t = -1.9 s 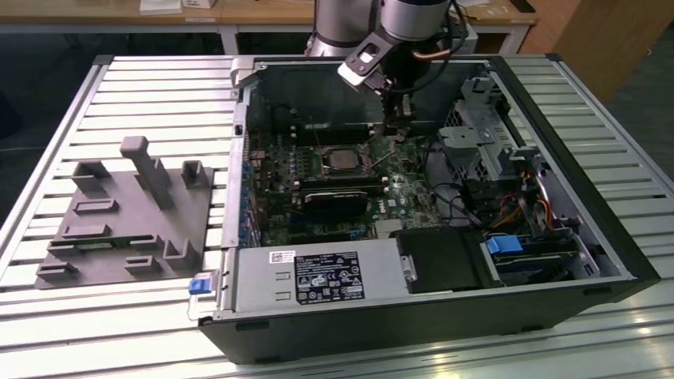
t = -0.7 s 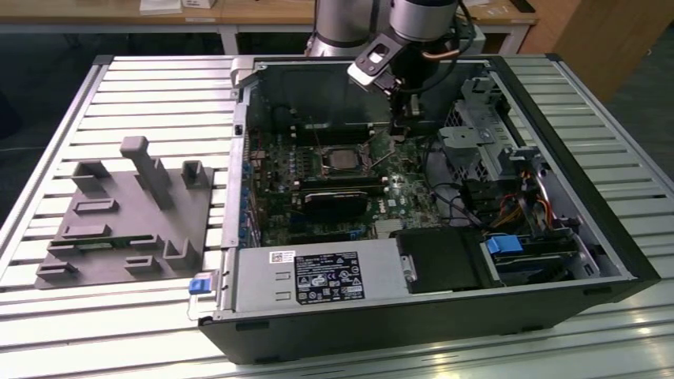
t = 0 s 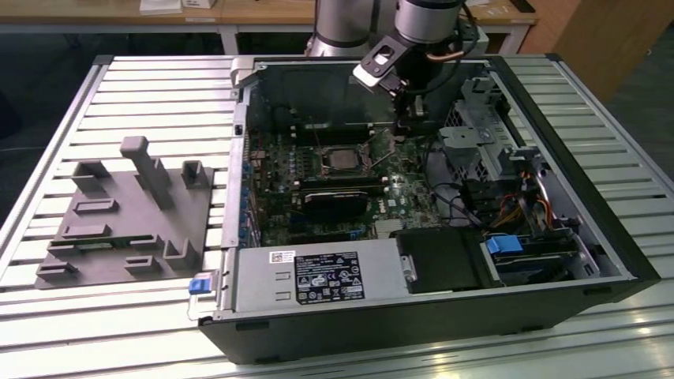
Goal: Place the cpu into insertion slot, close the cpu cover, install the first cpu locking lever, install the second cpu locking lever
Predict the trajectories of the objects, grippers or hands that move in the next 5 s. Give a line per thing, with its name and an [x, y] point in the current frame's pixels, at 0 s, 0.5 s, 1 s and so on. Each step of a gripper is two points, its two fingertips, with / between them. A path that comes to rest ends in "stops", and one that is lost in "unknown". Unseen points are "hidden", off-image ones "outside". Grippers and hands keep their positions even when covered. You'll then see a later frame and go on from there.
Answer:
metal CPU socket cover: [380, 151] [380, 151] [380, 151] [380, 151] [380, 151] [377, 150] [373, 149] [370, 148] [367, 147] [361, 149] [353, 153]
gripper: [397, 141]/[397, 141] [398, 141]/[398, 141] [401, 142]/[401, 141] [402, 143]/[401, 143] [400, 145]/[400, 145] [393, 146]/[393, 145] [388, 146]/[388, 146] [381, 147]/[381, 147] [375, 148]/[375, 147] [370, 148]/[370, 148] [366, 151]/[366, 150]

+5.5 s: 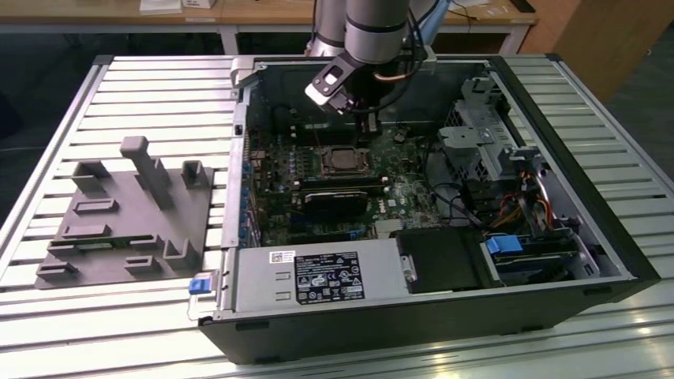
gripper: [361, 154]/[361, 153] [358, 154]/[357, 154] [357, 154]/[357, 154] [353, 154]/[353, 154] [350, 155]/[350, 154] [348, 155]/[348, 154] stops

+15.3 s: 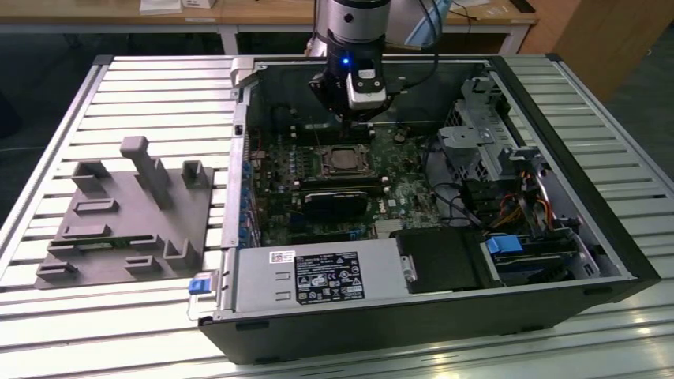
gripper: [347, 141]/[347, 141] [347, 141]/[346, 141] [347, 141]/[346, 141] [346, 141]/[346, 141] [346, 141]/[346, 141] [346, 141]/[346, 141] [346, 141]/[345, 141] [340, 142]/[340, 142] [334, 142]/[333, 142] [327, 142]/[326, 142] [320, 143]/[320, 143]

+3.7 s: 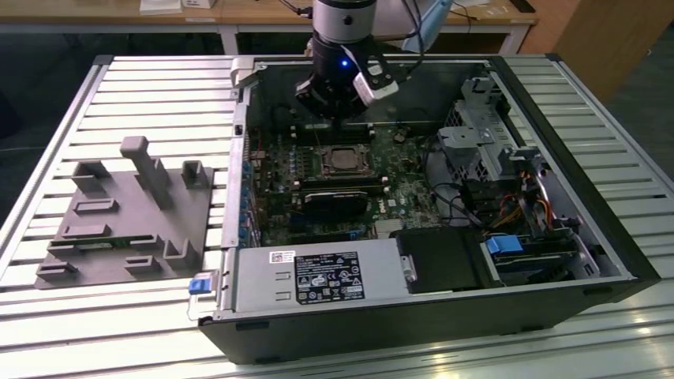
gripper: [337, 142]/[336, 142] [331, 142]/[331, 142] [324, 143]/[324, 143] [317, 143]/[317, 143] [313, 143]/[313, 143] [310, 142]/[310, 142] [308, 138]/[308, 138] [307, 136]/[306, 136] [307, 134]/[306, 134] [310, 134]/[309, 134] [315, 134]/[315, 134]

